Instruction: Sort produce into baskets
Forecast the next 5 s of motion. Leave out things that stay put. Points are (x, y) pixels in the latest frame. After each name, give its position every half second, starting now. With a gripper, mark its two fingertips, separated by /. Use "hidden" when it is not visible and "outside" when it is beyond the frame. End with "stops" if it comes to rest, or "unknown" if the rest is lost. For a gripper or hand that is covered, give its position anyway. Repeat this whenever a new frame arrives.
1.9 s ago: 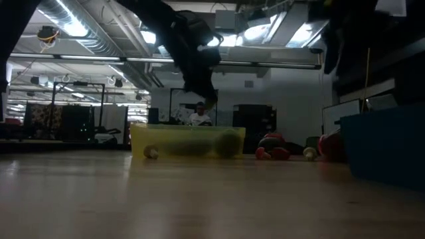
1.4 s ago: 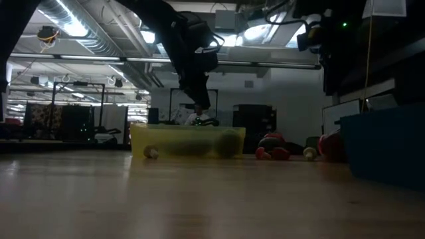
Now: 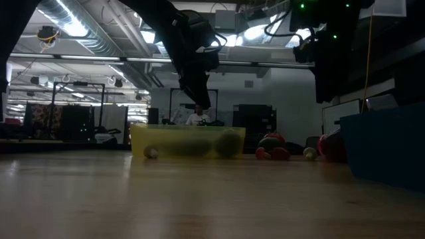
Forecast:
large dark red fruit: (336, 147) (336, 147) (336, 147) (333, 143) (324, 121) (345, 83) hidden hidden hidden hidden hidden
robot's left gripper: (206, 109)/(209, 107) (207, 109)/(209, 107) (206, 109)/(209, 107) (206, 109)/(209, 107) (207, 109)/(209, 107) (207, 108)/(209, 108) (207, 108)/(209, 108) (207, 108)/(209, 107) (189, 96)/(190, 93) (161, 98)/(170, 95) (145, 107)/(159, 108)
robot's right gripper: (320, 100)/(329, 100) (328, 118)/(344, 118) (332, 137)/(350, 136) (337, 147)/(352, 145) (318, 114)/(330, 122) (347, 59)/(347, 83) outside outside outside outside outside

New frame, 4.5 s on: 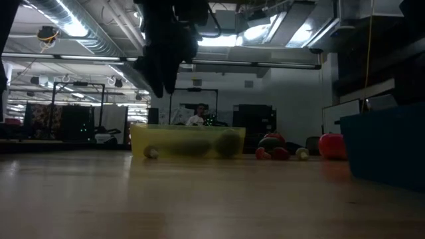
brown mushroom: (151, 152) (151, 152) (151, 152) (151, 152) (153, 150) (172, 134) (207, 104) hidden hidden hidden hidden
robot's left gripper: (161, 98)/(170, 95) (145, 107)/(159, 108) (142, 143)/(158, 145) (144, 153)/(160, 153) (150, 153)/(157, 153) (167, 141)/(172, 140) (225, 92)/(230, 89) (215, 101)/(218, 99) (207, 104)/(215, 102) stops
robot's right gripper: outside outside outside outside outside outside (397, 57)/(364, 51) (321, 66)/(315, 47) (307, 92)/(305, 74) (300, 127)/(299, 123) (295, 132)/(300, 130)

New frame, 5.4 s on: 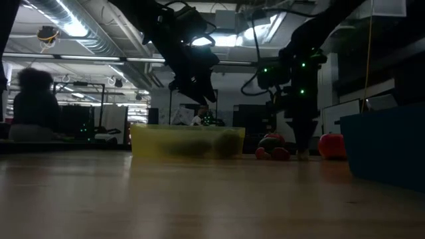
white mushroom: (302, 154) (302, 154) (301, 154) (287, 136) (249, 116) (234, 108) hidden hidden hidden hidden hidden
robot's right gripper: (301, 151)/(304, 148) (301, 154)/(303, 152) (301, 153)/(302, 152) (291, 134)/(292, 133) (243, 110)/(245, 111) (234, 104)/(236, 105) (231, 103)/(235, 104) (238, 109)/(246, 112) (268, 135)/(274, 138) (279, 150)/(284, 150) (281, 157)/(285, 158)

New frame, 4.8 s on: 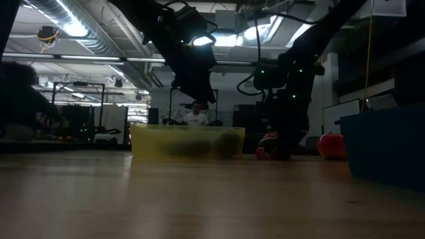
red strawberry: (281, 154) (275, 152) (262, 130) (242, 109) hidden hidden hidden hidden hidden hidden hidden
dark green avocado: (270, 147) (270, 147) (270, 147) (270, 147) (270, 147) (270, 147) (270, 147) (271, 147) (273, 147) (281, 146) (295, 118)
robot's right gripper: (280, 155)/(285, 156) (280, 156)/(282, 157) (259, 129)/(261, 132) (231, 105)/(234, 108) (229, 104)/(233, 108) (236, 109)/(244, 115) (262, 123)/(264, 123) (269, 129)/(267, 126) (276, 151)/(271, 145) (285, 148)/(282, 145) (300, 118)/(297, 119)

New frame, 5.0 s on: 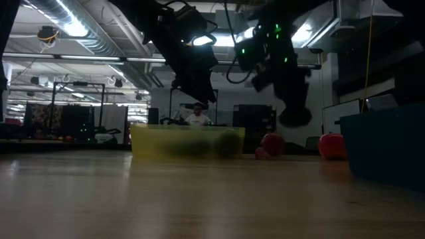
dark green avocado: (295, 118) (323, 78) hidden hidden hidden hidden hidden hidden hidden hidden hidden
robot's left gripper: (208, 103)/(215, 102) (211, 102)/(217, 101) (216, 100)/(222, 98) (226, 92)/(231, 89) (252, 62)/(256, 56) (263, 42)/(269, 35) (273, 101)/(279, 98) (270, 133)/(272, 134) (269, 133)/(270, 136) (266, 147)/(268, 151) (260, 155)/(260, 159)
robot's right gripper: (300, 118)/(297, 119) (338, 74)/(327, 80) outside outside outside outside/(395, 18) outside outside/(337, 8) stops

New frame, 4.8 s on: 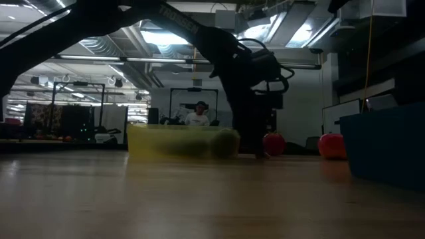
red-capped mushroom: (262, 154) (262, 153) (258, 138) (224, 123) hidden hidden hidden hidden hidden hidden hidden
robot's left gripper: (262, 153)/(263, 157) (261, 155)/(261, 158) (260, 135)/(260, 136) (225, 121)/(224, 122) (217, 121)/(216, 123) (210, 125)/(209, 128) (220, 103)/(221, 98) (230, 84)/(232, 78) (242, 78)/(244, 72) (238, 77)/(239, 70) (229, 85)/(230, 78)
robot's right gripper: outside/(336, 6) outside/(336, 6) outside/(333, 6) outside/(332, 6) outside/(332, 6) outside/(329, 8) (312, 35)/(308, 35) (284, 54)/(290, 53) (281, 58)/(291, 57) (276, 73)/(287, 72) (274, 105)/(282, 100)

